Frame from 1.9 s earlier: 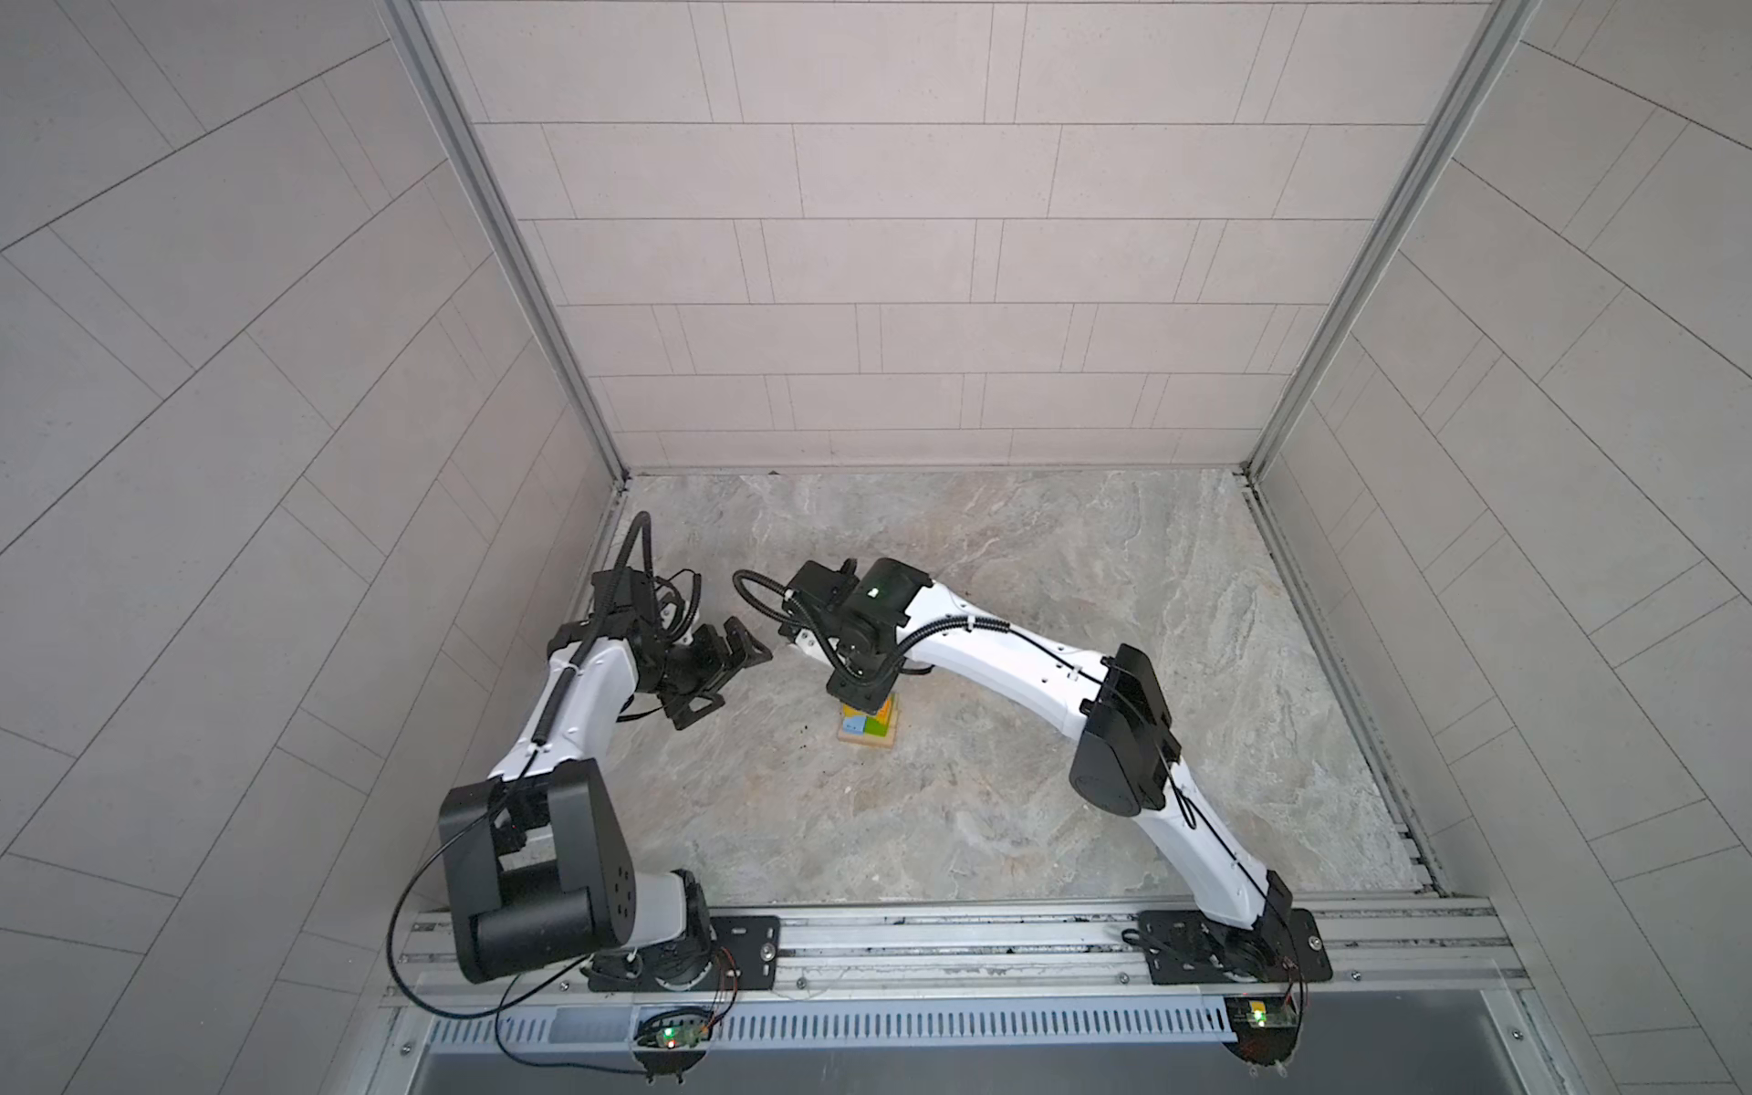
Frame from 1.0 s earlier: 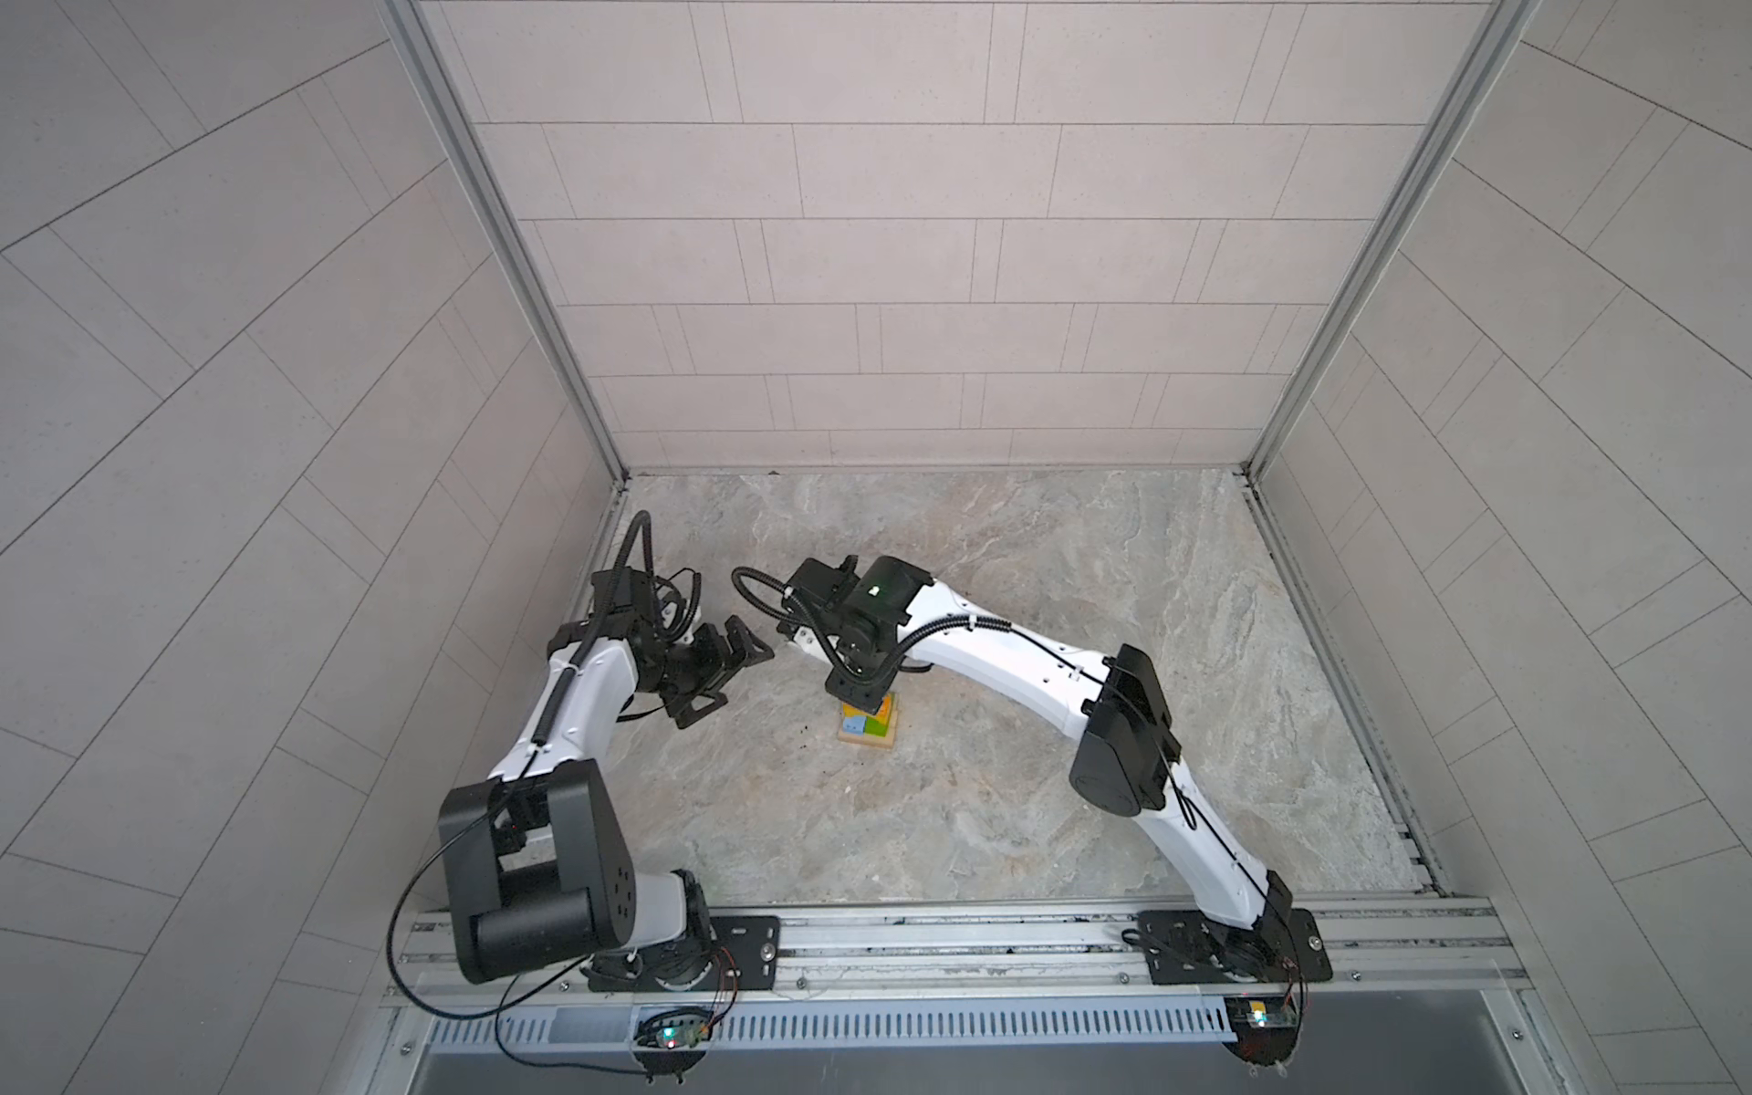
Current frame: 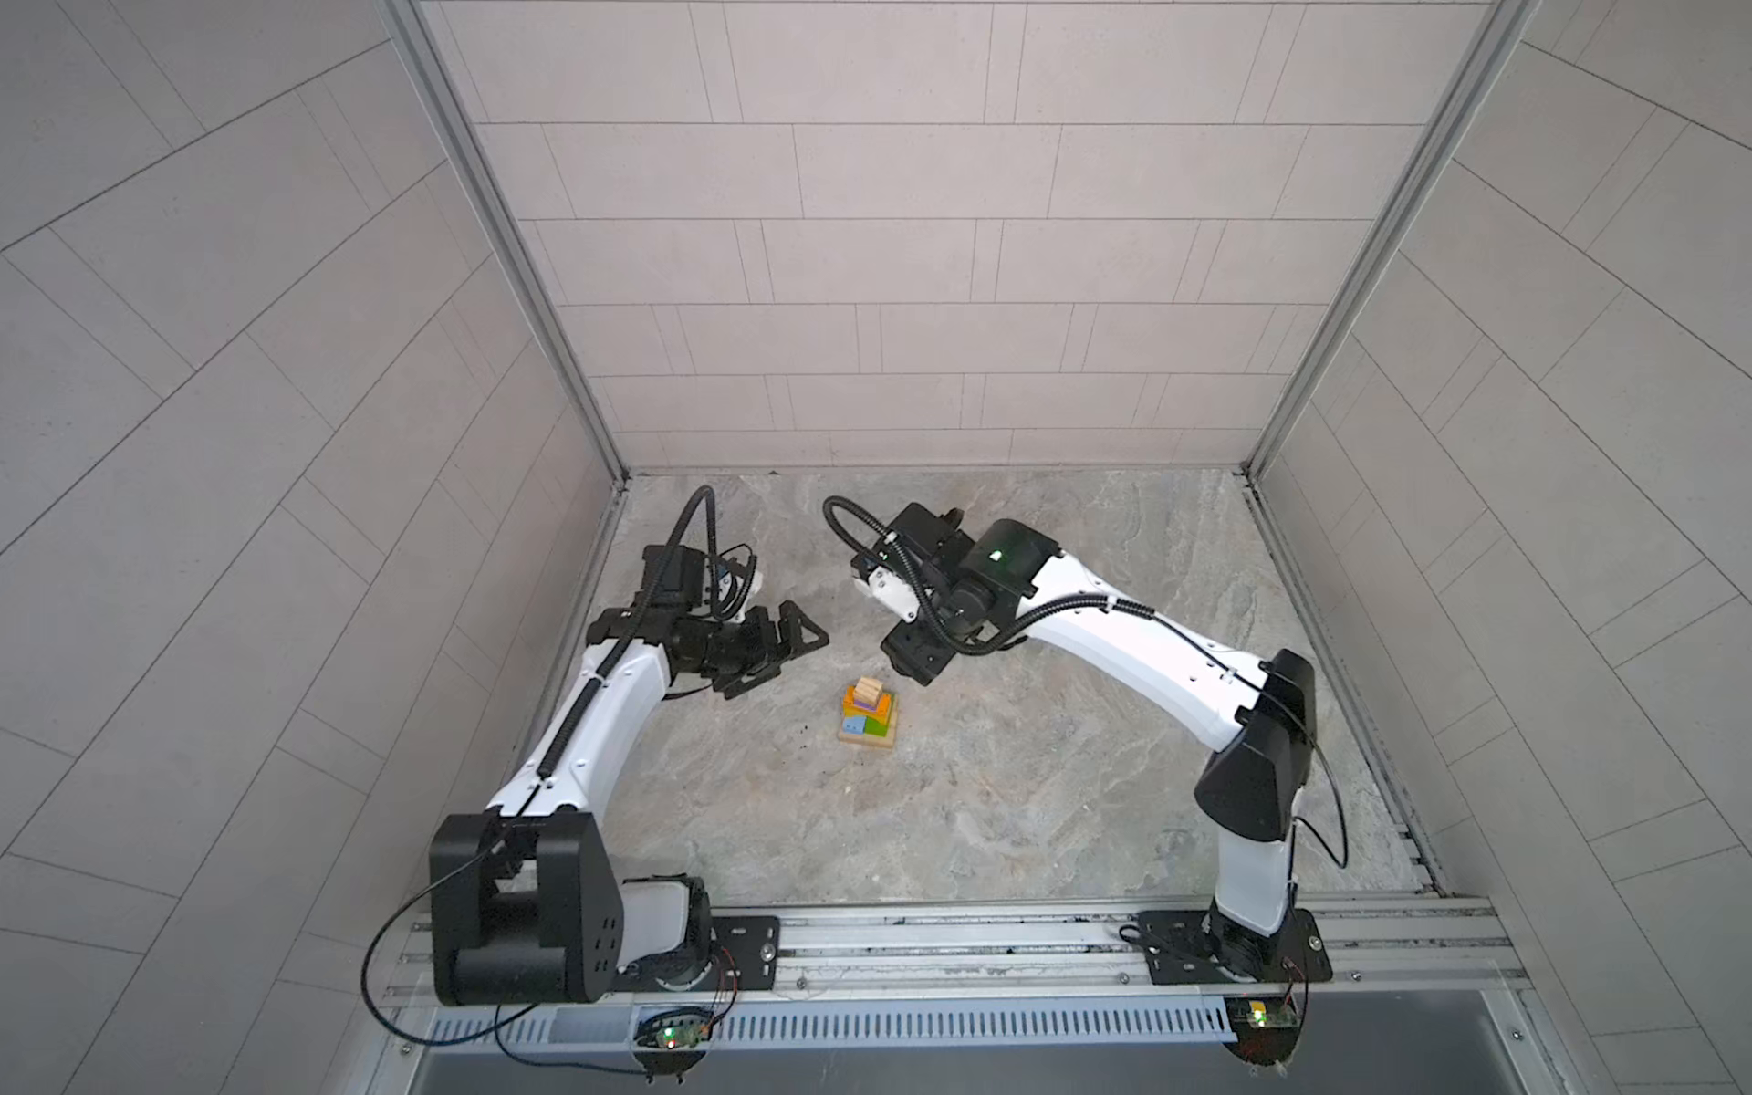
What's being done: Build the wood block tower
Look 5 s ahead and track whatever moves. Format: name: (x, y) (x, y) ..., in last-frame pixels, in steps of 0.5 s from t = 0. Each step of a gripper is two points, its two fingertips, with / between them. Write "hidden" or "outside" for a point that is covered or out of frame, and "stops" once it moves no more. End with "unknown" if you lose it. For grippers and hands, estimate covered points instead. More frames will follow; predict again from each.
left gripper: (829, 638)/(780, 668) (892, 599)/(873, 616) (968, 587)/(951, 620) (998, 598)/(976, 624) (997, 618)/(960, 618) (992, 628)/(952, 618) (986, 635)/(947, 622) (981, 637)/(945, 624) (976, 636)/(946, 624) (971, 634)/(946, 623) (957, 617)/(933, 609)
right gripper: (890, 654)/(925, 682) (985, 639)/(1024, 673) (1027, 661)/(1073, 702) (1044, 671)/(1094, 714) (1047, 679)/(1099, 718) stops

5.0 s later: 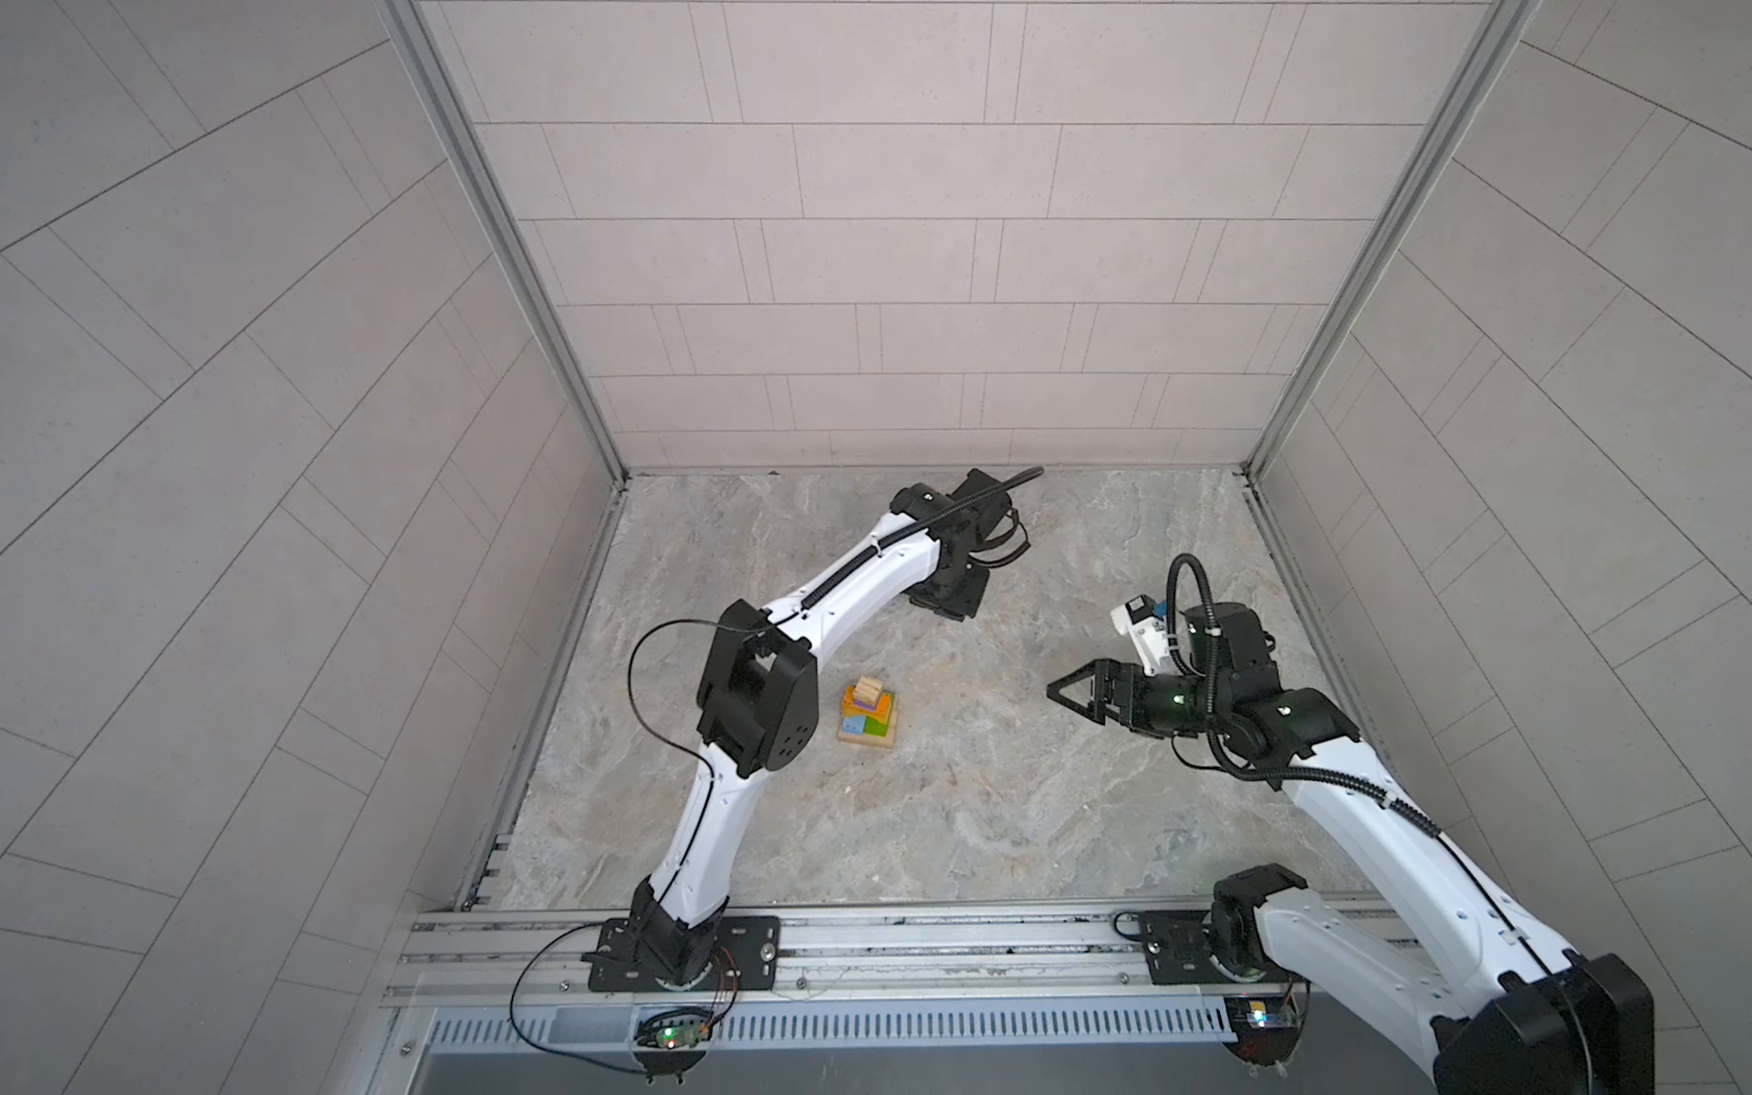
left gripper: (961, 616)/(936, 608) (906, 638)/(881, 630) (876, 673)/(851, 665) (871, 695)/(846, 687) stops
right gripper: (1046, 687)/(1098, 723) (1040, 679)/(1092, 714) (1021, 682)/(1070, 714) (999, 690)/(1051, 723) stops

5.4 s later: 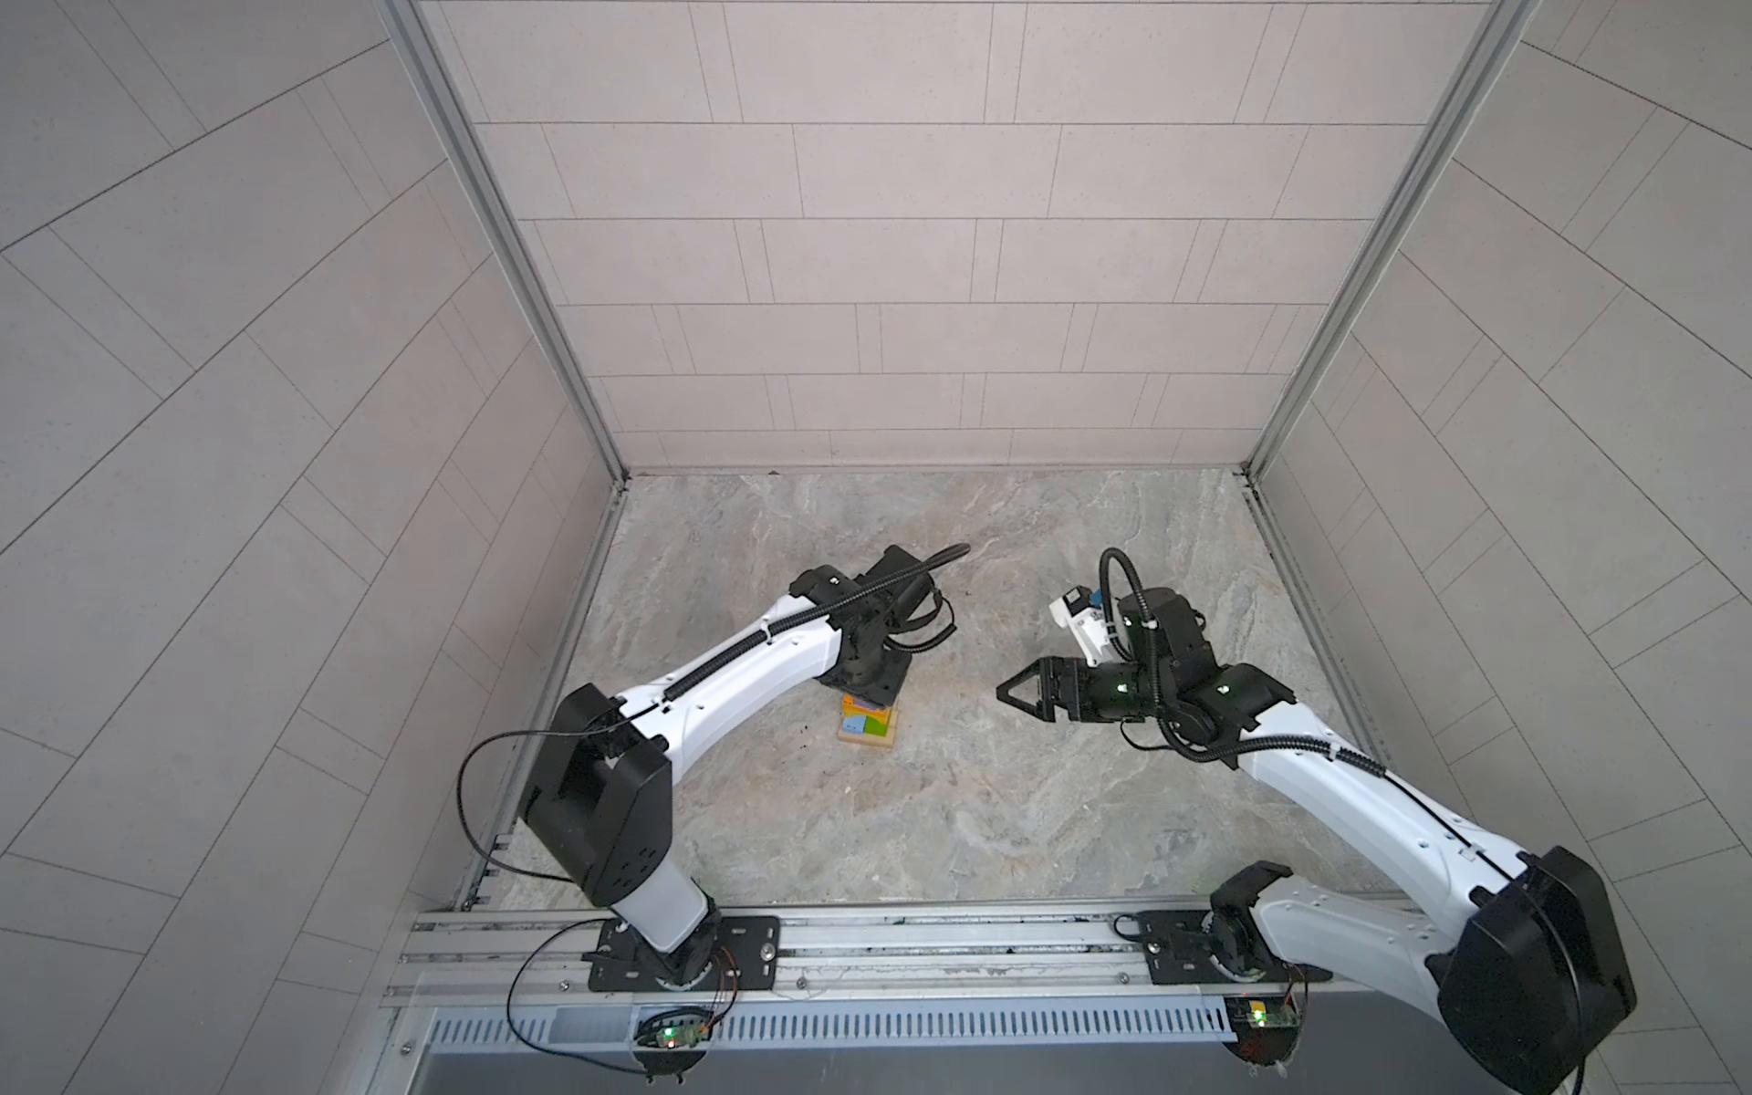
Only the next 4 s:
left gripper: (884, 695)/(851, 682) (899, 695)/(851, 677) (871, 662)/(835, 649) (797, 652)/(760, 649) (758, 646)/(707, 650) (757, 646)/(678, 652) (756, 641)/(654, 651) stops
right gripper: (996, 687)/(1046, 720) (994, 690)/(1043, 720) (1007, 652)/(1048, 690) (1081, 616)/(1095, 656) (1128, 608)/(1151, 648) (1145, 631)/(1218, 669) (1147, 643)/(1249, 673) (1134, 622)/(1230, 639) (1136, 624)/(1232, 641)

